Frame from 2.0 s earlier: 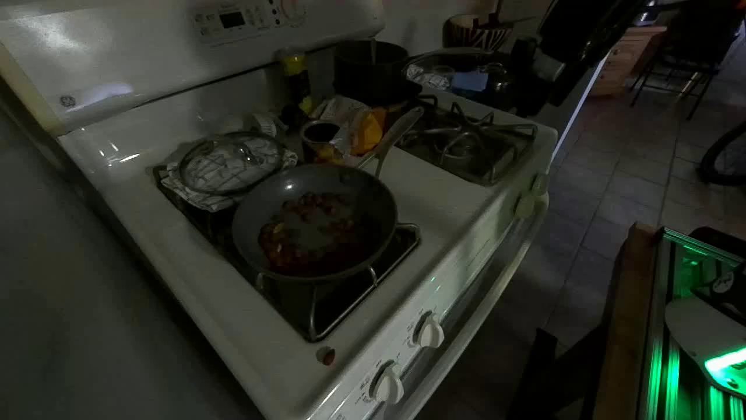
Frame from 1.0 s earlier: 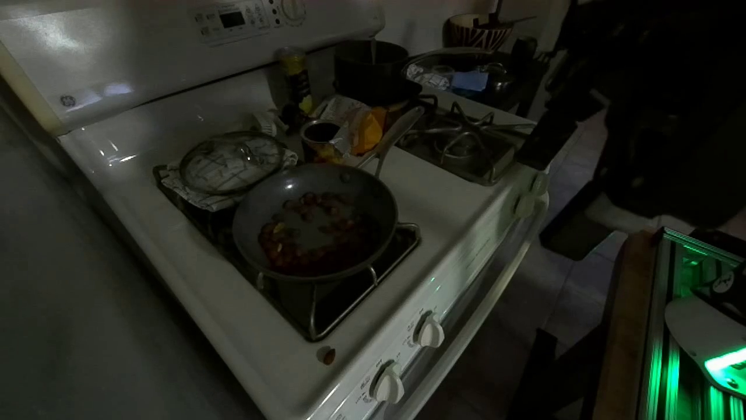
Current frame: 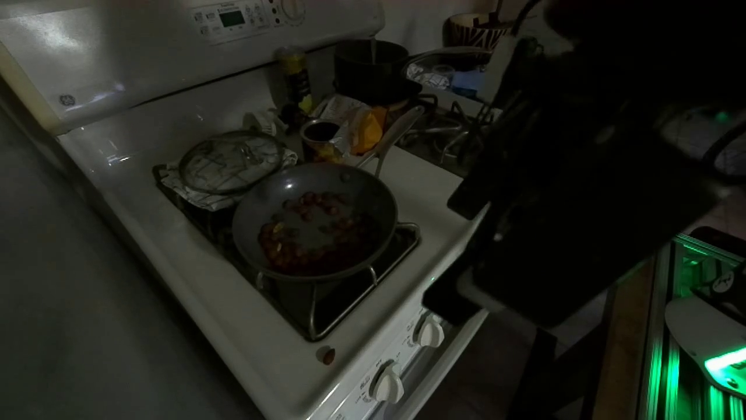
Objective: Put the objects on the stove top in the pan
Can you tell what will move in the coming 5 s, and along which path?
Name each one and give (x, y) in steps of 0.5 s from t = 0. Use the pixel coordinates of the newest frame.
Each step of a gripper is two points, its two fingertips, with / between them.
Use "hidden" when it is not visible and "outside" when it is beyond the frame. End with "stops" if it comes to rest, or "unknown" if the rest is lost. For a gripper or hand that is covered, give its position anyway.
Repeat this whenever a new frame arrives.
gripper: (457, 215)/(443, 305) (464, 246)/(437, 320) (464, 246)/(434, 309) (462, 246)/(431, 308) (461, 246)/(430, 307) (461, 266)/(426, 322) (428, 299)/(381, 349) (395, 311)/(340, 360) (387, 313)/(331, 362) (364, 319)/(312, 371) (356, 318)/(316, 373)

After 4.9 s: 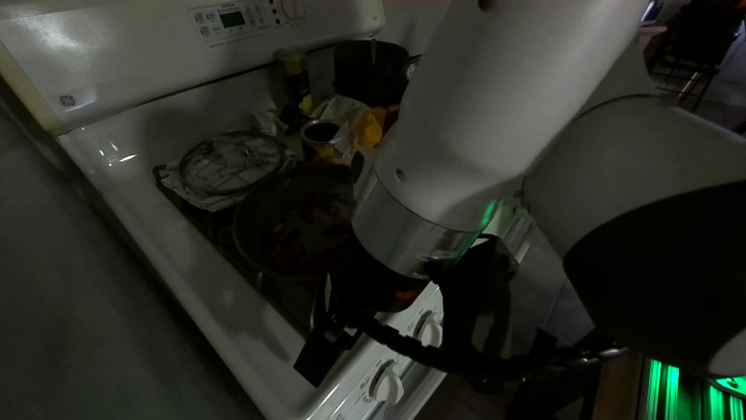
gripper: (357, 318)/(316, 372) (339, 328)/(303, 384) (337, 328)/(310, 375) (331, 338)/(317, 361) (325, 348)/(325, 349) (327, 342)/(322, 349) (341, 321)/(308, 366) (356, 322)/(315, 376) (353, 333)/(318, 367) (338, 345)/(331, 350) (333, 338)/(326, 343)

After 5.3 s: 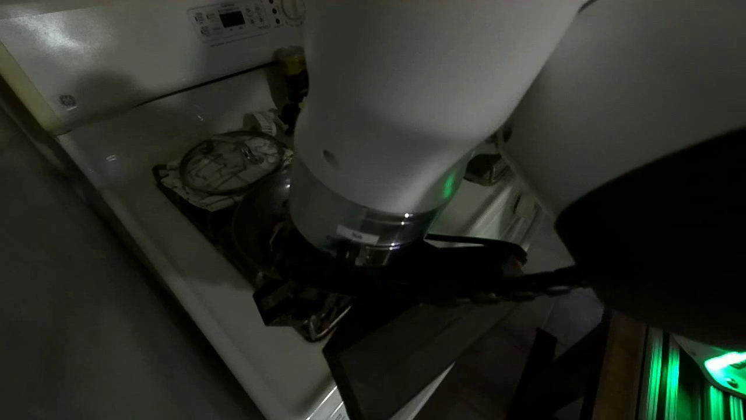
gripper: (325, 314)/(317, 318) (292, 288)/(283, 290) (307, 218)/(287, 219) (337, 222)/(275, 223) (365, 286)/(282, 311) (377, 298)/(307, 338) (375, 326)/(325, 369) (344, 334)/(315, 361) (337, 343)/(311, 370) (332, 348)/(314, 369) (337, 349)/(328, 361)

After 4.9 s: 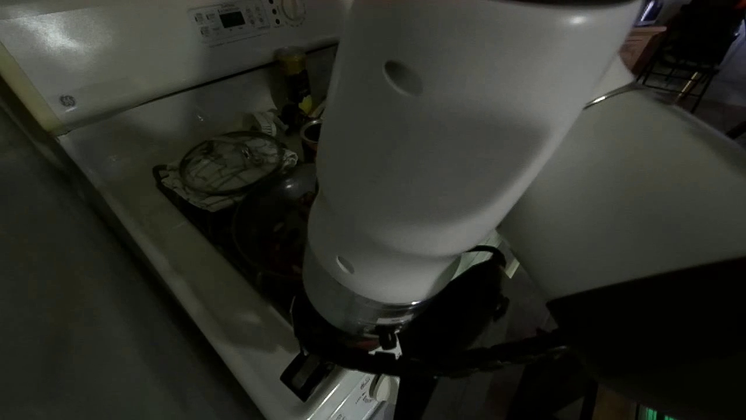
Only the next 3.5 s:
gripper: (338, 348)/(326, 364) (335, 352)/(332, 356) (319, 322)/(315, 326) (272, 310)/(266, 312) (302, 195)/(298, 195) (347, 189)/(313, 191) (378, 146)/(315, 143) unknown

